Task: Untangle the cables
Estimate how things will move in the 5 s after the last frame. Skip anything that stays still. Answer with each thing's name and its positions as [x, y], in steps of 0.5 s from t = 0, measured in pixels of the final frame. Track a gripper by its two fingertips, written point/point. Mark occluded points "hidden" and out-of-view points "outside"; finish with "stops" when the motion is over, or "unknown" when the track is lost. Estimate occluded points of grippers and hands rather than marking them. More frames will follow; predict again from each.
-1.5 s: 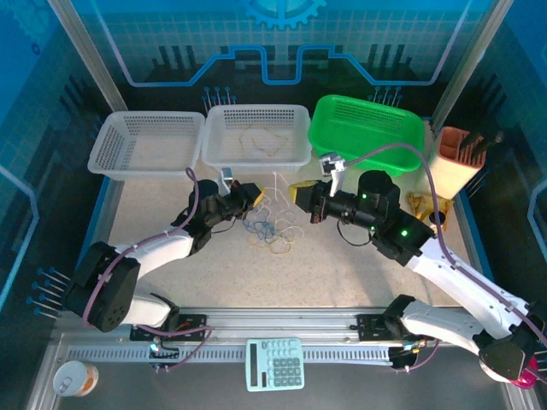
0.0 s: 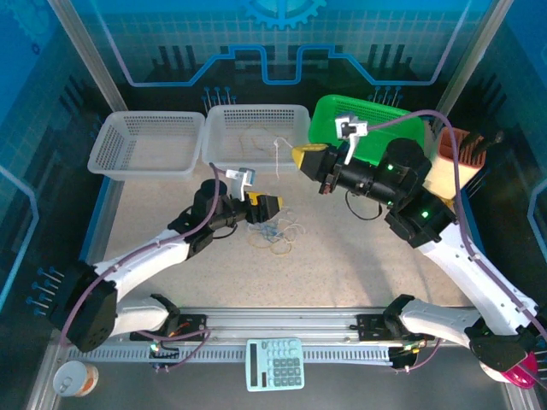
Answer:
short white cable: [281, 159] [296, 150] [311, 142] [326, 133] [331, 130] [336, 126] [340, 127] [343, 132] [345, 137] [352, 137] [357, 137]
robot's left gripper: [266, 196]/[281, 200] [270, 208]/[281, 209] [270, 217]/[278, 217] [266, 207]/[281, 208] [258, 197]/[277, 198] [255, 189]/[273, 191] stops
robot's right gripper: [294, 151]/[295, 151] [303, 127]/[304, 126] [323, 106]/[324, 106] [335, 102]/[335, 102] [357, 74]/[357, 74] [347, 75]/[348, 75] [332, 107]/[350, 113] [329, 136]/[345, 150] [328, 132]/[338, 149] [344, 138]/[353, 155] [341, 134]/[351, 149]

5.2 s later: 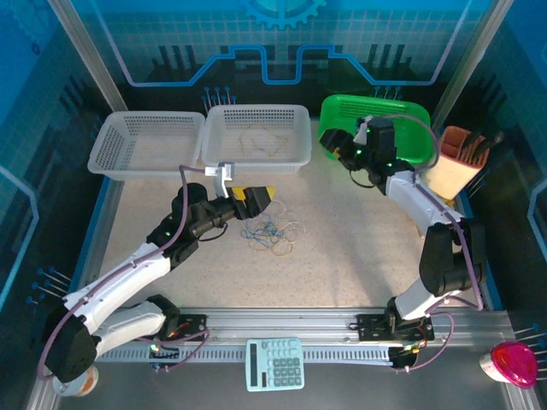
long white cable: [279, 221] [279, 221] [279, 221] [279, 221] [278, 217] [277, 212] [279, 206] [284, 203] [287, 202] [291, 199] [294, 196]
small white cable: [285, 227] [285, 227] [285, 227] [285, 227] [285, 227] [285, 226] [283, 221] [285, 220] [290, 221] [293, 221] [297, 221]
blue cable: [263, 231] [263, 231] [263, 231] [263, 231] [264, 229] [265, 227] [270, 217] [273, 211] [272, 212] [270, 214] [268, 215]
yellow cable: [274, 243] [274, 243] [274, 243] [274, 243] [274, 242] [274, 242] [274, 235] [273, 231] stops
robot's left gripper: [255, 189]/[273, 189] [237, 208]/[258, 203] [234, 218]/[257, 212] [231, 220]/[255, 212] [232, 218]/[256, 211] [233, 218]/[257, 210] [234, 218]/[257, 210] [249, 201]/[265, 194] [263, 191]/[277, 190] [278, 182]/[285, 181] [281, 179]/[282, 179]
robot's right gripper: [321, 139]/[333, 151] [300, 208]/[316, 211] [294, 225]/[310, 226] [278, 212]/[289, 209] [280, 213]/[291, 211] [282, 205]/[282, 205] [290, 174]/[291, 173] [295, 186]/[295, 186] [293, 186]/[293, 186] [291, 186]/[292, 186] [302, 189]/[303, 189]

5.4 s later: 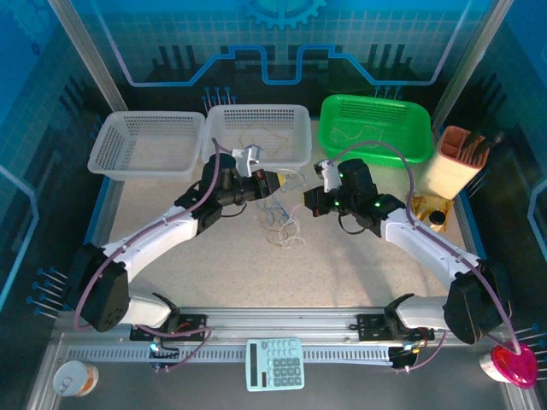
long white cable: [291, 200] [291, 205] [290, 202] [289, 203] [288, 205] [284, 208] [281, 210] [282, 208] [283, 205] stops
small white cable: [291, 234] [302, 228] [297, 226] [297, 227] [297, 227] [289, 234] [284, 239] [283, 236] [283, 232] [279, 233] [288, 231]
blue cable: [274, 214] [277, 214] [278, 215] [278, 216] [279, 217] [279, 226] [279, 232] [282, 232] [285, 232] stops
yellow cable: [274, 231] [276, 231] [276, 231] [276, 231] [276, 231] [276, 240] [275, 247] stops
robot's left gripper: [282, 179]/[282, 179] [277, 191]/[277, 191] [280, 186]/[280, 186] [282, 192]/[282, 191] [283, 192]/[283, 192] [281, 188]/[281, 188] [275, 176]/[275, 176] [275, 178]/[275, 177] [279, 180]/[279, 180] stops
robot's right gripper: [304, 197]/[304, 197] [305, 194]/[316, 192] [310, 192]/[321, 191] [304, 192]/[314, 190] [299, 194]/[303, 193] [304, 195]/[304, 195] [302, 211]/[302, 211] [300, 193]/[312, 191] [300, 183]/[312, 180] [289, 192]/[303, 186] [297, 193]/[309, 186]

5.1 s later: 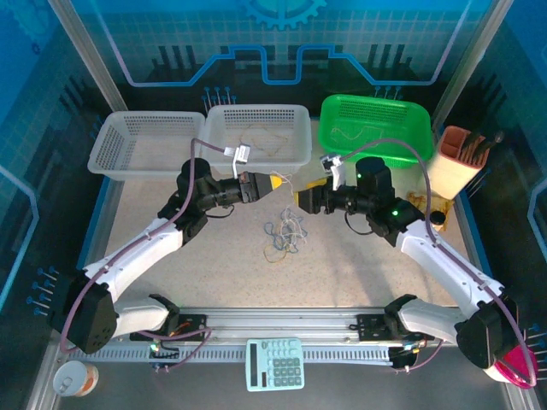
long white cable: [287, 202] [287, 202] [290, 195] [292, 188] [294, 179] [297, 169] [299, 158] [309, 154] [319, 151] [343, 143] [364, 141]
small white cable: [291, 231] [291, 228] [292, 228] [293, 229] [294, 223] [294, 217] [295, 210] [291, 211] [287, 214] [278, 219] [272, 215]
robot's left gripper: [281, 181]/[281, 181] [282, 182]/[282, 181] [275, 182]/[282, 182] [265, 190]/[275, 191] [279, 201]/[289, 201] [283, 220]/[288, 219] [281, 218]/[287, 218] [282, 214]/[287, 214] [286, 211]/[286, 211] [268, 236]/[268, 236] [260, 235]/[261, 234]
robot's right gripper: [295, 194]/[307, 187] [284, 196]/[294, 189] [288, 186]/[289, 186] [297, 177]/[297, 177] [296, 170]/[296, 170] [303, 142]/[304, 142] [305, 138]/[305, 138] [305, 138]/[306, 138] [319, 130]/[319, 130] [377, 106]/[377, 106] [419, 99]/[420, 99]

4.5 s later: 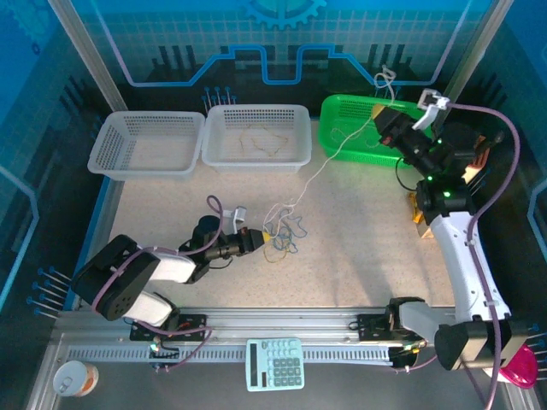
long white cable: [343, 143] [364, 141] [411, 123] [448, 96] [400, 97] [361, 104] [351, 101] [354, 92] [348, 87] [351, 82] [352, 100]
small white cable: [278, 219] [272, 215] [263, 218] [256, 225] [257, 223] [259, 222] [260, 222] [261, 221] [262, 221] [256, 223] [255, 221]
robot's left gripper: [268, 237]/[269, 236] [261, 235]/[261, 234] [248, 238]/[248, 238] [245, 240]/[245, 240] [248, 235]/[248, 235] [249, 235]/[250, 235] [250, 237]/[250, 237] [252, 234]/[253, 234] [252, 235]/[253, 235] [247, 239]/[247, 239] [247, 237]/[247, 237]
robot's right gripper: [376, 107]/[376, 107] [420, 99]/[420, 99] [460, 89]/[460, 89] [479, 76]/[479, 76] [410, 81]/[410, 81] [366, 92]/[366, 93] [357, 82]/[358, 82] [362, 76]/[363, 76] [362, 64]/[363, 64] [363, 52]/[363, 52] [360, 75]/[361, 75]

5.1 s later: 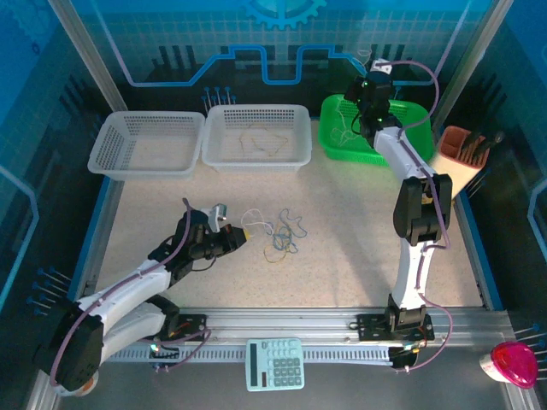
short white cable: [357, 137] [357, 137] [357, 137] [357, 137] [357, 137] [355, 146] [352, 158] stops
long white cable: [352, 104] [348, 119] [349, 132] [354, 143] [351, 128] [349, 136] [349, 150] [352, 122] [355, 101] [352, 134] [344, 150]
green plastic basket: [375, 131] [375, 131] [375, 131] [375, 131] [375, 131] [372, 139] [368, 151] stops
robot's left gripper: [248, 235]/[248, 235] [247, 234]/[248, 234] [244, 231]/[244, 231] [244, 233]/[244, 233] [245, 233]/[245, 233] [246, 229]/[246, 229] [246, 228]/[246, 228] [247, 230]/[247, 230] [250, 227]/[250, 227] stops
robot's right gripper: [360, 80]/[360, 80] [357, 109]/[357, 109] [358, 132]/[359, 132] [370, 157]/[370, 157] [367, 107]/[368, 108] [357, 139]/[357, 139] [362, 166]/[363, 166] [362, 118]/[363, 118] [371, 92]/[372, 92] [367, 118]/[368, 119] [359, 124]/[378, 137]

